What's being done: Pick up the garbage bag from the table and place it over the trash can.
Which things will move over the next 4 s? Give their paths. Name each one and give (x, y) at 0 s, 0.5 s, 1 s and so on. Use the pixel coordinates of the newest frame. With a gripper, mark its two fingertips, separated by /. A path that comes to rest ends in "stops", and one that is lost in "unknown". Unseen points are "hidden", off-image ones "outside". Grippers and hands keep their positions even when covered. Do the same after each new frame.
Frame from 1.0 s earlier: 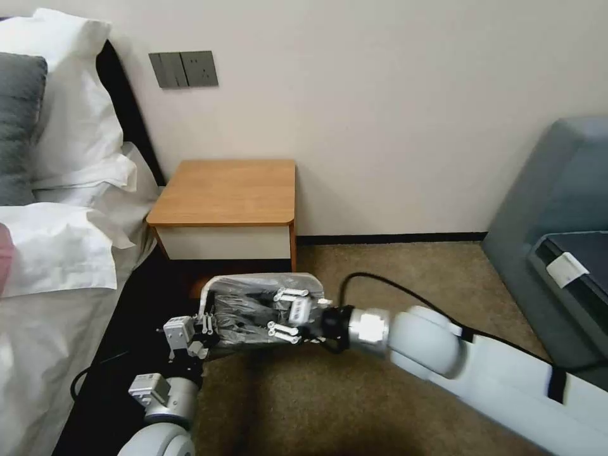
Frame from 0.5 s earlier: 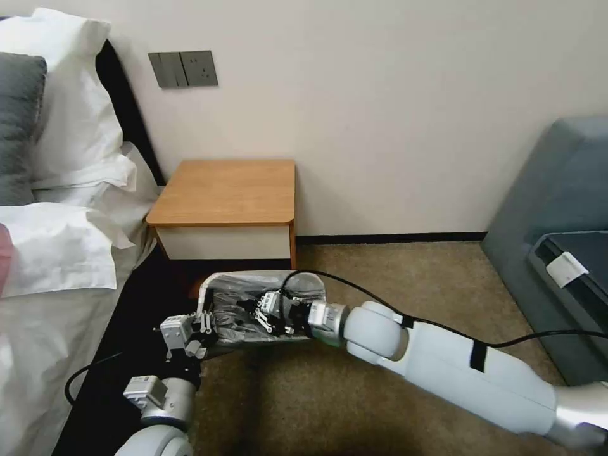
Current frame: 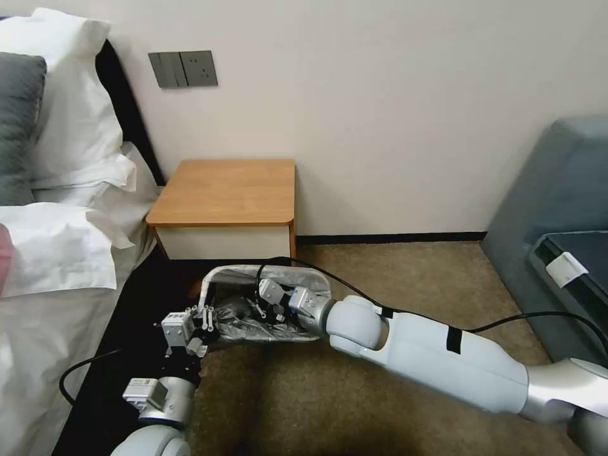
trash can with plastic liner: (264, 307) (266, 307) (263, 310) (267, 319) (283, 337) (299, 355) (312, 369) stops
translucent garbage bag: (263, 306) (265, 307) (262, 308) (266, 318) (282, 336) (298, 353) (311, 368) stops
robot's left gripper: (210, 283)/(213, 283) (213, 281)/(217, 281) (208, 286)/(212, 285) (225, 305)/(228, 305) (249, 342)/(252, 341) (255, 352)/(263, 350) (237, 351)/(266, 344) (188, 314)/(234, 310) (151, 341)/(206, 333)
robot's right gripper: (244, 294)/(244, 294) (250, 297)/(250, 297) (247, 292)/(247, 292) (288, 294)/(282, 298) (360, 275)/(325, 291) (389, 274)/(337, 290) (388, 276)/(336, 291) (423, 303)/(375, 311) (472, 337)/(420, 336)

